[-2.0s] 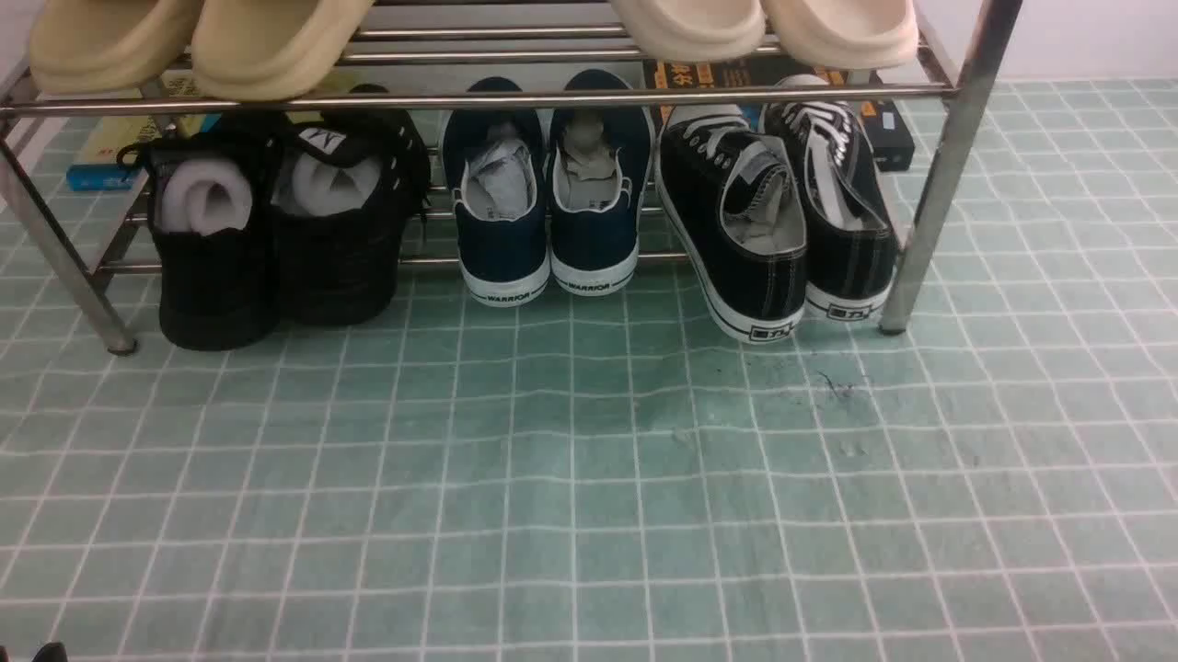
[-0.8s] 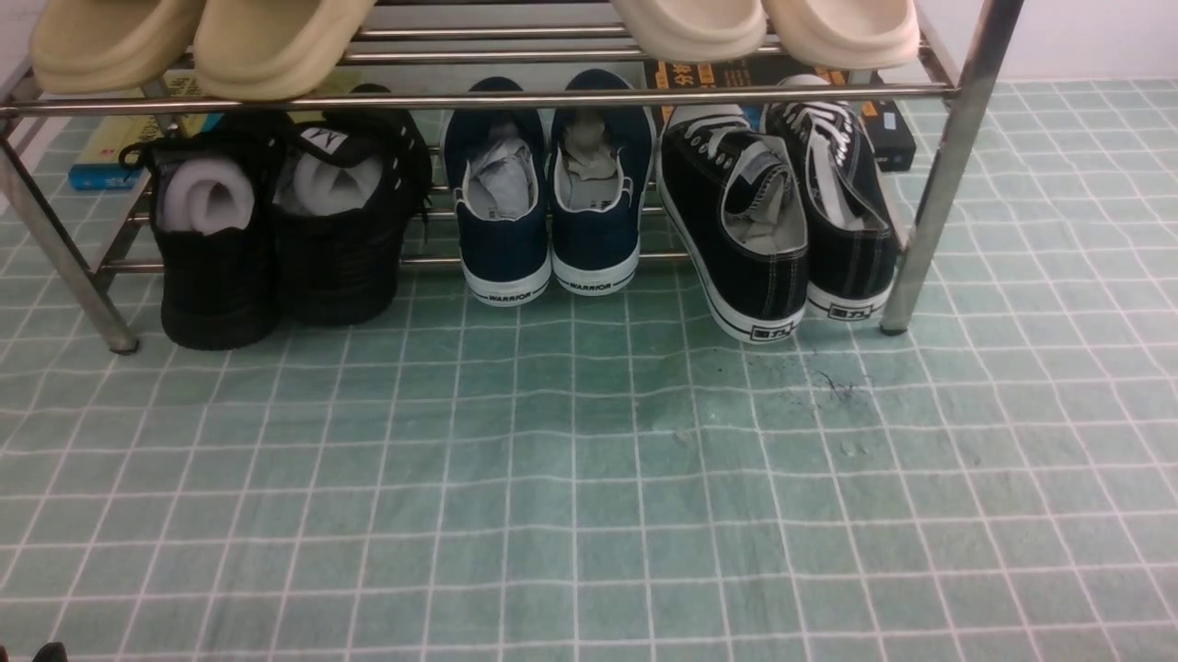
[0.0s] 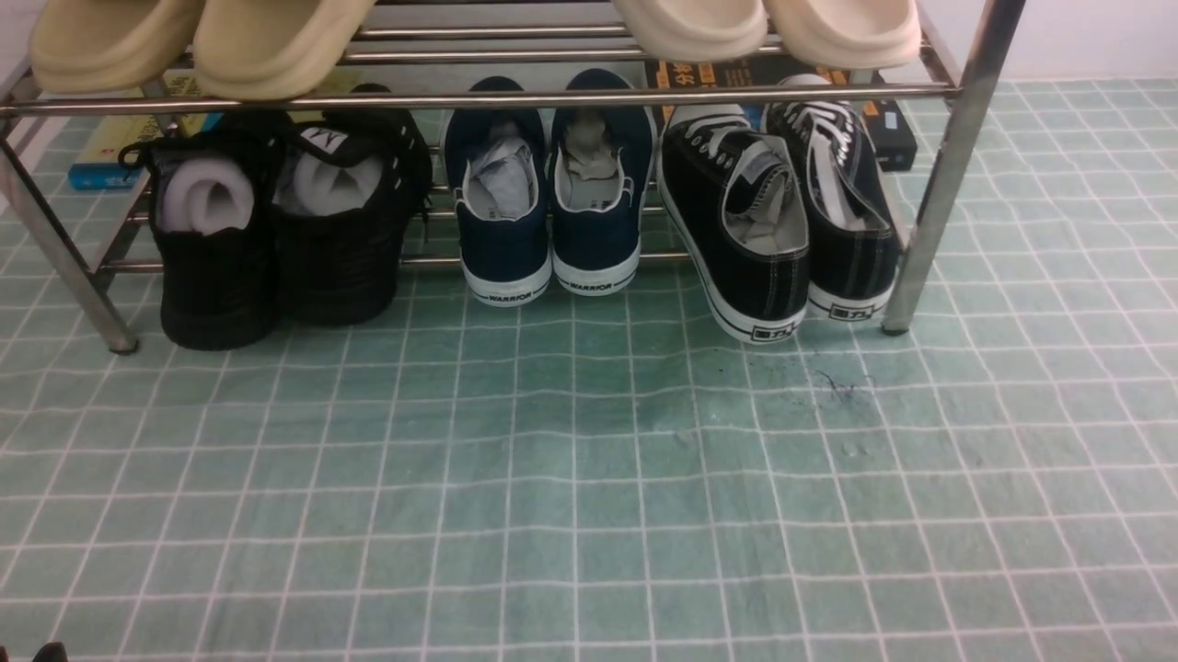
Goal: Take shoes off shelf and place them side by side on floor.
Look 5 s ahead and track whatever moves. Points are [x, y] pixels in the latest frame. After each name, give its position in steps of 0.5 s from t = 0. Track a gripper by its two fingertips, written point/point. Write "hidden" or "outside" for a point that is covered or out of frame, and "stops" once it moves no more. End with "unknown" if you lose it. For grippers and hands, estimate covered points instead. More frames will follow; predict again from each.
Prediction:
black canvas sneaker with white toe cap: [736, 224] [736, 224] [736, 224] [736, 224] [736, 224] [736, 226] [810, 292] [793, 348] [777, 403] [764, 428] [752, 464]
black canvas sneaker with white toe cap: [834, 200] [834, 200] [834, 200] [834, 200] [834, 200] [836, 204] [931, 267] [917, 328] [902, 390] [883, 415] [871, 453]
robot's right gripper: outside outside [993, 496]/[997, 497] [835, 289]/[860, 286] [774, 223]/[842, 213] [793, 231]/[797, 231] [892, 274]/[897, 273] [835, 466]/[840, 465] [850, 409]/[856, 408] [831, 432]/[837, 432] [816, 464]/[825, 463]

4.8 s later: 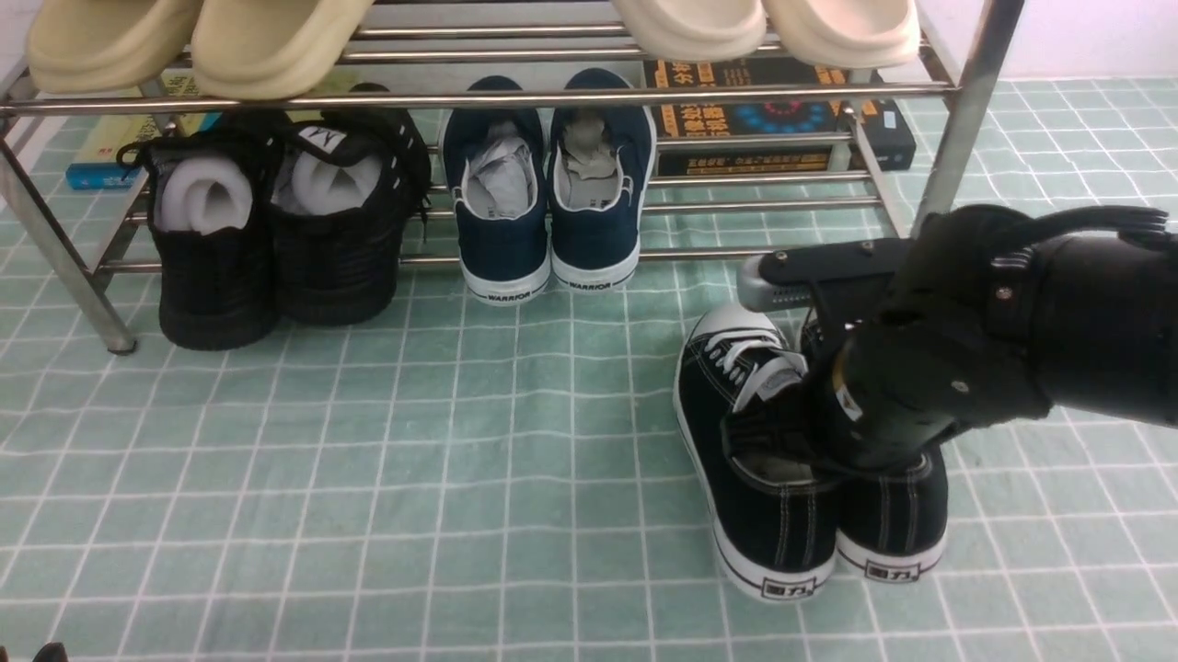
black canvas sneaker with white toe cap: [757, 454] [745, 480] stops
black canvas sneaker with white toe cap: [874, 441] [865, 471] stops
robot's right gripper: [820, 457]/[827, 456] [797, 476]/[838, 474] [874, 408]/[958, 380] outside outside [1108, 563]/[1109, 562] [1099, 606]/[1101, 604] [1109, 650]/[1113, 646] outside outside outside

